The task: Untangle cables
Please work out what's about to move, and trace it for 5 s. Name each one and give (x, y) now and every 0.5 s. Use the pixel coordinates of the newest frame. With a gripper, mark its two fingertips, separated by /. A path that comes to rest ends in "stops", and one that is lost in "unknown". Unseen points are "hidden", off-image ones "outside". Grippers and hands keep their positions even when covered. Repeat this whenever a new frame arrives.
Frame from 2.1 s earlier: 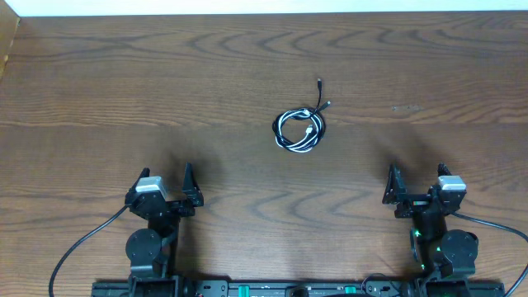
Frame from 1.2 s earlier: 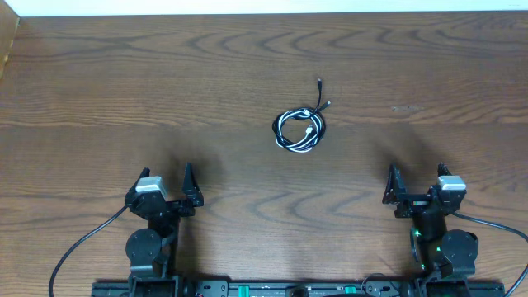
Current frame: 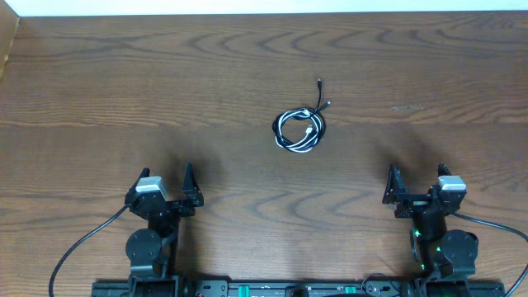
robot's left gripper: (149, 170)/(189, 166) (149, 170)/(189, 166) (149, 170)/(189, 166) (149, 170)/(189, 166) (149, 171)/(189, 167) (153, 167)/(193, 164) (161, 145)/(201, 146) (180, 124)/(218, 126) (224, 127)/(259, 129) (232, 121)/(263, 116) (231, 124)/(261, 116)
robot's right gripper: (393, 165)/(436, 164) (392, 165)/(436, 164) (391, 167)/(437, 163) (388, 168)/(434, 162) (385, 169)/(431, 162) (380, 171)/(425, 161) (380, 173)/(425, 162) (382, 145)/(428, 133) (362, 127)/(400, 117) (355, 129)/(390, 118) (355, 130)/(390, 119)

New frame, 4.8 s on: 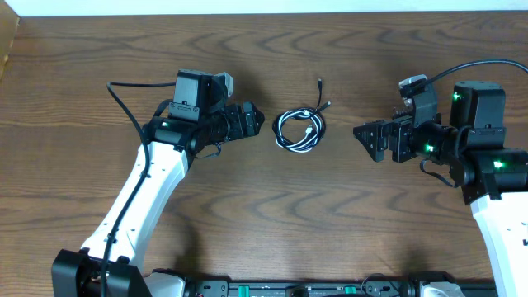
black cable: (301, 125) (301, 125) (301, 125) (300, 127) (306, 129) (322, 136) (331, 146) (330, 150) (323, 141) (314, 149) (307, 150)
white cable: (300, 130) (300, 130) (300, 130) (299, 131) (305, 132) (321, 138) (330, 148) (329, 151) (324, 141) (313, 150) (306, 152)
robot's left gripper: (233, 124)/(263, 118) (242, 126)/(268, 117) (266, 138)/(285, 129) (270, 134)/(278, 130) (284, 135)/(285, 134) (303, 126)/(305, 126) (315, 132)/(316, 132) (315, 134)/(316, 134) (317, 127)/(318, 127) (314, 125)/(315, 125) (299, 128)/(300, 127)
robot's right gripper: (355, 130)/(390, 119) (355, 130)/(390, 119) (355, 129)/(390, 120) (355, 129)/(390, 120) (355, 129)/(390, 120) (356, 127)/(390, 120) (350, 127)/(371, 124) (336, 132)/(356, 128) (334, 135)/(353, 132) (337, 131)/(360, 131) (325, 137)/(341, 135)

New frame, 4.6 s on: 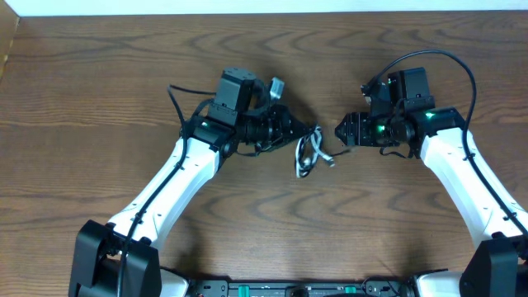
black cable: (312, 152) (306, 149) (301, 147) (299, 146) (298, 145) (293, 148) (272, 166) (262, 165) (258, 166) stops
white cable: (310, 153) (305, 151) (300, 150) (299, 148) (298, 148) (293, 150) (271, 168) (262, 165) (259, 166) stops
robot's left gripper: (309, 131)/(310, 130) (297, 127)/(298, 126) (295, 125)/(296, 123) (295, 125)/(296, 123) (295, 125)/(296, 123) (295, 125)/(295, 123) (270, 144)/(274, 143) (260, 143)/(273, 141) (241, 142)/(266, 139) (226, 158)/(247, 151) (233, 178)/(247, 173)
robot's right gripper: (337, 131)/(360, 133) (320, 140)/(335, 137) (303, 146)/(315, 139) (298, 152)/(307, 145) (303, 148)/(307, 145) (301, 150)/(301, 150) (326, 134)/(326, 134) (334, 135)/(335, 135) (335, 137)/(350, 139) (335, 136)/(354, 138) (335, 138)/(355, 140)

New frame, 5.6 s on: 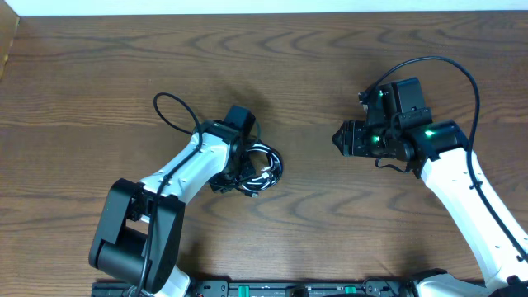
black cable: (255, 167) (257, 165) (261, 159) (265, 154) (266, 153) (268, 152) (268, 151) (268, 151) (268, 151) (271, 154) (276, 160)
white cable: (256, 167) (258, 165) (262, 161) (266, 157) (266, 157) (268, 155) (269, 155) (269, 155) (269, 155) (272, 158) (277, 163)
robot's left gripper: (231, 187)/(241, 183) (233, 182)/(243, 178) (239, 164)/(249, 163) (241, 166)/(251, 164) (242, 163)/(248, 160) (248, 161)/(256, 157) (245, 158)/(252, 155) (246, 156)/(251, 154) (248, 158)/(253, 155) (252, 157)/(253, 156) (276, 152)/(277, 152)
robot's right gripper: (335, 139)/(356, 140) (334, 139)/(356, 140) (334, 139)/(356, 140) (334, 138)/(356, 140) (333, 139)/(355, 141) (333, 140)/(355, 142) (333, 140)/(354, 141) (333, 139)/(354, 141) (332, 138)/(354, 140) (324, 140)/(346, 140) (307, 142)/(328, 140)

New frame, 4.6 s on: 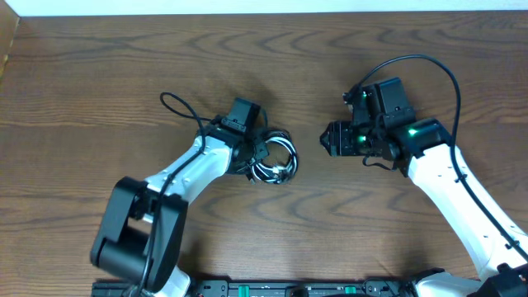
black cable: (272, 155) (277, 162) (282, 168) (289, 172) (302, 170) (310, 168) (317, 167) (317, 168) (317, 168) (327, 171) (332, 170)
white cable: (274, 160) (278, 164) (282, 168) (289, 170) (298, 168) (306, 168) (314, 168) (314, 169) (314, 170) (321, 170) (325, 170)
robot's left gripper: (258, 156)/(259, 155) (278, 152)/(279, 151) (286, 153)/(286, 152) (291, 154)/(291, 153) (268, 165)/(269, 164) (260, 167)/(273, 164) (287, 163)/(300, 163) (287, 169)/(300, 170) (291, 166)/(301, 167) (289, 164)/(296, 165) (291, 167)/(300, 167)
robot's right gripper: (321, 139)/(343, 138) (305, 146)/(326, 144) (295, 157)/(313, 153) (292, 163)/(303, 160) (324, 166)/(324, 166) (337, 167)/(337, 167) (338, 169)/(338, 169) (338, 171)/(338, 171) (336, 171)/(336, 171) (350, 167)/(350, 167) (339, 157)/(339, 157)

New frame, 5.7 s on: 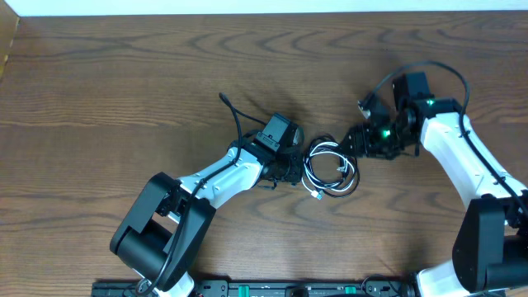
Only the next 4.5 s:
black cable: (330, 165) (330, 166) (330, 166) (329, 156) (329, 147) (323, 145) (316, 142) (316, 143) (315, 141) (320, 137)
white cable: (328, 168) (328, 169) (328, 169) (325, 160) (323, 150) (317, 142) (311, 139) (310, 139) (310, 137) (314, 133)
robot's left gripper: (294, 172)/(304, 173) (273, 163)/(281, 159) (268, 162)/(277, 158) (268, 162)/(276, 158) (280, 156)/(287, 152) (292, 131)/(298, 131) (282, 130)/(291, 128) (289, 133)/(300, 130) (300, 125)/(311, 121) (301, 128)/(310, 122)
robot's right gripper: (338, 148)/(354, 150) (310, 155)/(325, 149) (301, 182)/(312, 175) (313, 173)/(313, 173) (312, 143)/(312, 143) (319, 134)/(319, 134) (312, 131)/(312, 131) (310, 131)/(310, 131) (309, 131)/(309, 131) (314, 120)/(314, 120)

